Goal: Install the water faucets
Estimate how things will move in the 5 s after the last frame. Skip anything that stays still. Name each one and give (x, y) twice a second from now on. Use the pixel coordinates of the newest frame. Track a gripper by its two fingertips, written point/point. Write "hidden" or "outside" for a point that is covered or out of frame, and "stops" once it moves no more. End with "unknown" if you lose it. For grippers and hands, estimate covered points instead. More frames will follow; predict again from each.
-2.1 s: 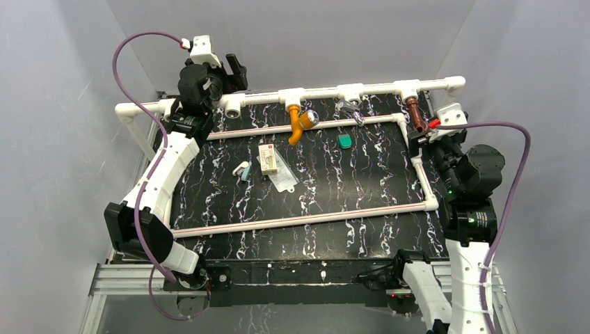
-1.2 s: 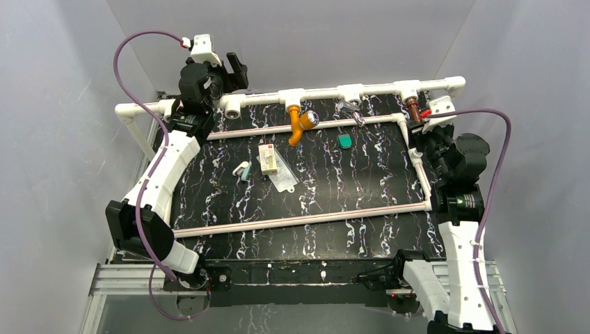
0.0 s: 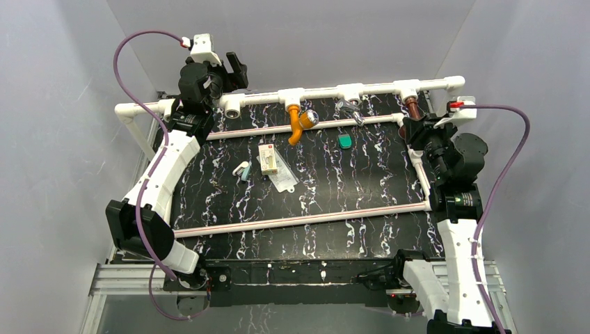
robot's right gripper: (407, 116)/(414, 116) (408, 114)/(412, 117) (413, 111)/(412, 116) (416, 110)/(410, 115) (421, 107)/(410, 116) (424, 105)/(407, 120) (416, 110)/(401, 128) (398, 129)/(397, 146) (405, 140)/(432, 140) (406, 145)/(436, 131) (408, 133)/(435, 117)

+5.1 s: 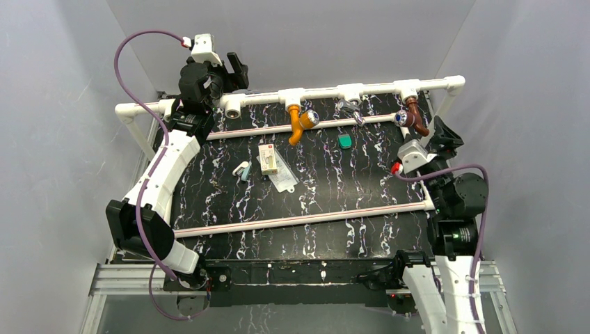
robot's right gripper: (408, 131)/(434, 115) (407, 119)/(427, 106) (410, 116)/(418, 111) (411, 116)/(420, 114) (416, 112)/(421, 115) (419, 113)/(417, 118) (418, 113)/(412, 118) (416, 114)/(405, 124) (410, 117)/(397, 135) (401, 131)/(403, 148) (408, 140)/(435, 141)

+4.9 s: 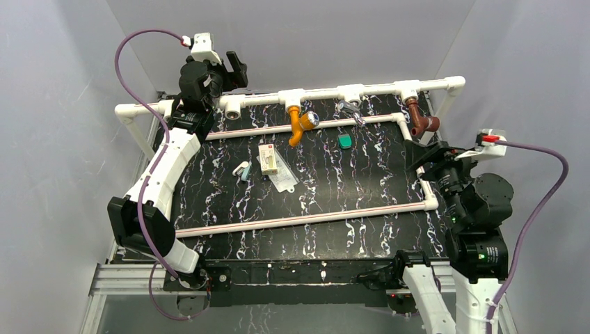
robot's right gripper: (407, 139)/(432, 142) (408, 136)/(440, 124) (410, 126)/(437, 110) (415, 115)/(433, 104) (415, 114)/(423, 110) (410, 114)/(419, 112) (409, 112)/(414, 114) (411, 111)/(410, 117) (413, 113)/(408, 118) (413, 113)/(402, 122) (410, 123)/(396, 141)

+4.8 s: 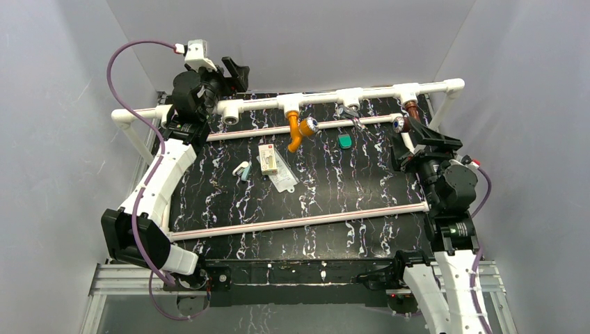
robot's right gripper: (410, 118)/(394, 136) (398, 133)/(403, 147) (397, 145)/(424, 140) (405, 143)/(432, 125) (409, 124)/(431, 107) (410, 114)/(419, 107) (409, 118)/(418, 115) (406, 115)/(414, 117) (406, 114)/(407, 118) (409, 111)/(405, 117) (410, 110)/(402, 119)

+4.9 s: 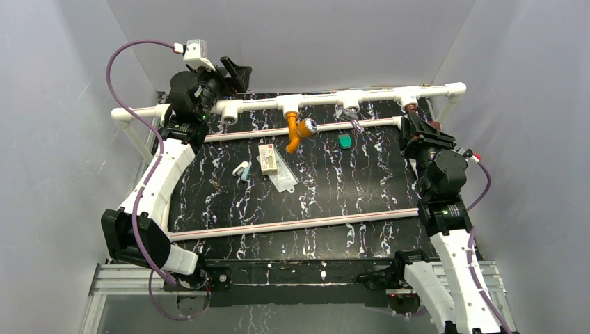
robot's right gripper: (410, 111)/(405, 117) (403, 113)/(391, 132) (388, 142)/(396, 155) (408, 147)/(439, 145) (410, 150)/(440, 134) (406, 147)/(427, 130) (413, 128)/(428, 116) (416, 123)/(427, 116) (407, 123)/(420, 122) (404, 120)/(411, 125) (407, 115)/(404, 122)

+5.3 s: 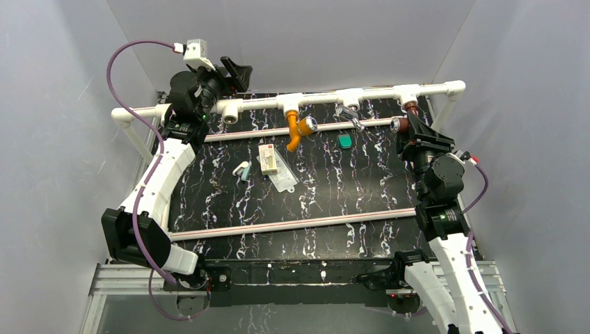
brown water faucet: (409, 121) (410, 121) (411, 121) (412, 122) (412, 122) (412, 121) (413, 120) (414, 119) (417, 117) stops
robot's right gripper: (410, 112)/(403, 119) (419, 111)/(404, 123) (417, 117)/(401, 134) (407, 130)/(409, 144) (402, 146)/(432, 143) (404, 144)/(435, 126) (406, 126)/(430, 110) (409, 118)/(421, 111) (410, 117)/(423, 115) (412, 114)/(419, 118) (416, 115)/(416, 121)

